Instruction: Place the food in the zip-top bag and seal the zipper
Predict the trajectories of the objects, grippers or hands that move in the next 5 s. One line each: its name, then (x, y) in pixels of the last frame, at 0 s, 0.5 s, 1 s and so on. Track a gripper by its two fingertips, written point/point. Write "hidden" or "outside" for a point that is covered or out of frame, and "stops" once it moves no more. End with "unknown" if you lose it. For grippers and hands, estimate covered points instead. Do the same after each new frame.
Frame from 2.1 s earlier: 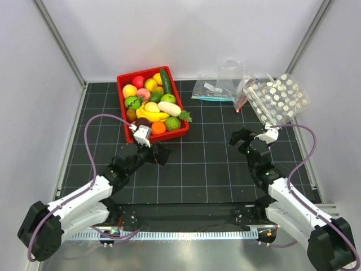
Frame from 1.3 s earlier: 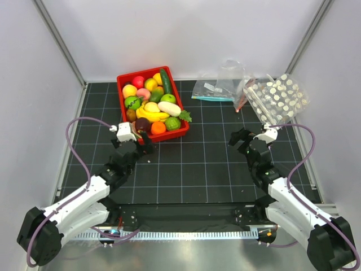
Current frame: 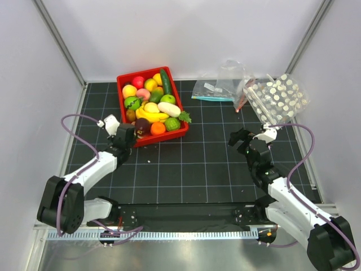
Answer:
red basket of toy fruit and vegetables: (152, 106) (141, 109) (131, 112) (125, 110) (122, 107) stops
clear bag with orange zipper: (234, 84) (234, 84) (234, 84) (234, 84) (234, 84) (234, 84) (234, 84) (234, 84) (234, 84) (230, 88) (220, 104)
clear bag with blue zipper: (213, 90) (213, 90) (213, 90) (213, 90) (213, 90) (213, 90) (213, 90) (213, 90) (213, 90) (209, 91) (202, 92)
dark red apple: (143, 125) (134, 130) (128, 132) (130, 129) (131, 124) stops
robot's left gripper: (125, 140)/(127, 139) (112, 151)/(116, 146) (114, 149)/(116, 148) (120, 144)/(122, 141) (118, 142)/(130, 128) (136, 141)/(153, 134) (163, 147)/(180, 151) (167, 145)/(184, 151) stops
robot's right gripper: (232, 134)/(248, 141) (232, 134)/(248, 141) (232, 134)/(248, 141) (232, 135)/(248, 142) (232, 135)/(248, 142) (230, 135)/(246, 141) (228, 134)/(245, 139) (221, 103)/(237, 111) (224, 98)/(240, 104) (238, 99)/(238, 99) (219, 110)/(219, 110)

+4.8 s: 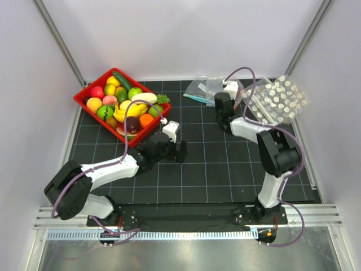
clear bag with orange zipper: (225, 94) (212, 122) (200, 135) (200, 135) (200, 135) (200, 135) (197, 135) (192, 135) (189, 135) stops
robot's left gripper: (170, 145)/(187, 152) (166, 142)/(183, 148) (158, 141)/(177, 145) (161, 144)/(179, 149) (164, 145)/(182, 150) (170, 145)/(188, 147) (172, 144)/(189, 145) (165, 142)/(184, 142) (159, 142)/(173, 142) stops
robot's right gripper: (226, 104)/(226, 104) (228, 120)/(228, 120) (209, 143)/(224, 141) (218, 133)/(232, 136) (217, 135)/(228, 140) (216, 136)/(227, 140) (209, 139)/(218, 142) (194, 147)/(204, 145) (210, 137)/(219, 138) (210, 142)/(216, 145) (202, 142)/(205, 144)

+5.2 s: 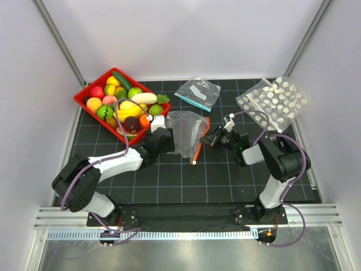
clear bag with orange zipper: (188, 134) (192, 132) (198, 134) (206, 126) (208, 122) (203, 124) (214, 125) (218, 126) (213, 131) stops
robot's left gripper: (159, 142)/(172, 142) (159, 142)/(171, 142) (157, 143)/(168, 142) (158, 142)/(174, 143) (179, 141)/(194, 144) (178, 145)/(193, 149) (181, 144)/(196, 149) (172, 143)/(187, 143) (171, 145)/(186, 144) (156, 139)/(172, 137) (147, 136)/(162, 133)
robot's right gripper: (199, 140)/(199, 140) (209, 136)/(209, 136) (219, 141)/(219, 141) (226, 129)/(226, 129) (215, 126)/(215, 126) (208, 124)/(209, 124) (227, 119)/(227, 119) (199, 135)/(207, 131) (192, 130)/(203, 126) (191, 122)/(202, 119) (191, 122)/(200, 118)

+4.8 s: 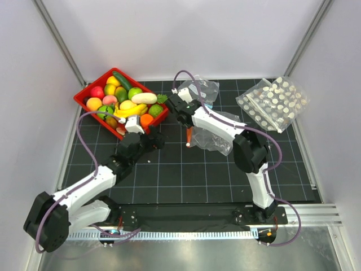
clear bag with orange zipper: (214, 131) (214, 129) (213, 132) (200, 145) stops
robot's left gripper: (149, 138)/(165, 135) (147, 137)/(163, 134) (153, 141)/(168, 139) (162, 142)/(177, 141) (172, 144)/(176, 144) (178, 144)/(178, 144) stops
robot's right gripper: (190, 122)/(200, 119) (197, 122)/(200, 121) (203, 124)/(203, 124) (192, 141)/(192, 141) (191, 141)/(191, 141) (188, 146)/(198, 141) (181, 147)/(190, 142) (181, 148)/(189, 144) (185, 147)/(189, 145) (192, 139)/(196, 138) (191, 143)/(195, 142)

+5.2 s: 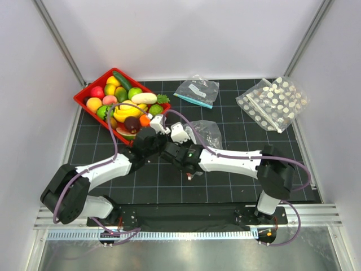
clear bag with orange zipper: (197, 147) (202, 146) (205, 145) (206, 143) (212, 143) (214, 141) (215, 141) stops
dark red apple: (131, 124) (131, 124) (131, 124) (131, 124) (131, 124) hidden hidden (148, 120) (165, 129) (195, 146) (197, 144)
robot's left gripper: (178, 144)/(178, 144) (178, 143)/(178, 143) (174, 144)/(180, 144) (167, 142)/(181, 143) (145, 136)/(164, 134) (122, 128)/(141, 121) (123, 131)/(138, 126) (124, 130)/(136, 125) (166, 134)/(177, 135) (187, 149)/(197, 155) (190, 148)/(199, 153)
robot's right gripper: (193, 147)/(194, 146) (206, 135)/(207, 135) (207, 134)/(208, 134) (203, 140)/(203, 140) (205, 141)/(205, 141) (206, 140)/(206, 140) (208, 141)/(208, 141) (208, 141)/(208, 141) (209, 141)/(209, 141) (212, 138)/(212, 138) (208, 141)/(208, 141)

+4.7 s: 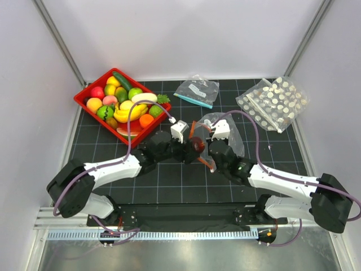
clear bag with orange zipper: (217, 140) (218, 143) (219, 143) (220, 145) (221, 145) (220, 143) (211, 135) (211, 132) (211, 137) (212, 139) (215, 139)
dark red apple: (197, 145) (197, 143) (204, 152) (211, 155) (214, 155) (213, 154) (206, 146) (210, 143) hidden hidden hidden
robot's left gripper: (190, 148)/(199, 154) (190, 146)/(199, 152) (189, 146)/(201, 152) (181, 142)/(194, 147) (182, 146)/(194, 149) (196, 151)/(196, 151) (196, 132)/(196, 132) (194, 133)/(194, 133) (185, 139)/(185, 139) (178, 137)/(185, 139) (158, 128)/(174, 128)
robot's right gripper: (212, 138)/(212, 138) (206, 141)/(206, 141) (208, 142)/(208, 142) (209, 141)/(209, 141) (212, 140)/(212, 140) (213, 140)/(213, 140) (219, 138)/(219, 138) (231, 130)/(231, 130) (216, 133)/(216, 133) (216, 138)/(216, 138) (218, 138)/(218, 138)

